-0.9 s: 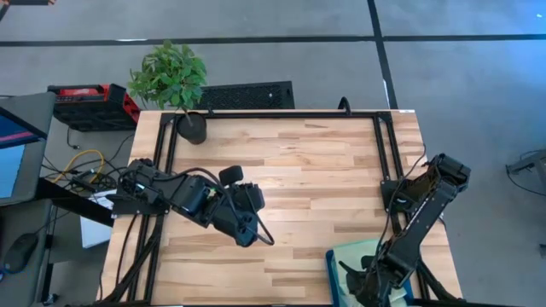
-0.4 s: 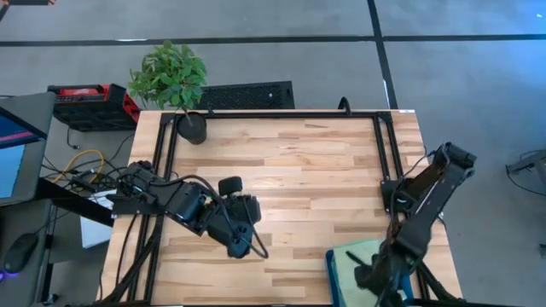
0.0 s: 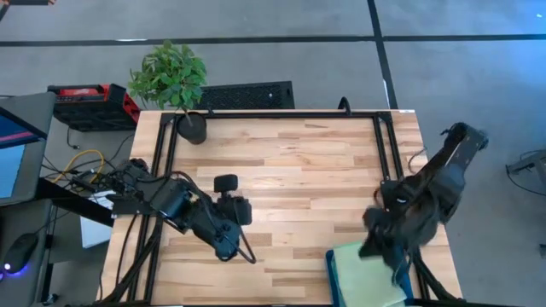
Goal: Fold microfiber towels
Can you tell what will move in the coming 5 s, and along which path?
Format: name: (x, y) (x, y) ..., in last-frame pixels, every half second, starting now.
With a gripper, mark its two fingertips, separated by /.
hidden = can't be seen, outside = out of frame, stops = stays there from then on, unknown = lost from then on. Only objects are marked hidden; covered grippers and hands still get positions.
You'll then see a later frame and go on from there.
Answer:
robot's left gripper: (249, 212)/(249, 219) (229, 187)/(229, 188) (201, 154)/(201, 154) (200, 159)/(200, 159) (193, 161)/(193, 161) (194, 171)/(194, 171) (205, 183)/(205, 183) (210, 188)/(210, 188) stops
robot's right gripper: (362, 263)/(361, 258) (362, 202)/(361, 201) (370, 185)/(370, 184) (369, 187)/(369, 186) (370, 186)/(370, 185) (358, 188)/(358, 187) (349, 193)/(349, 192) stops

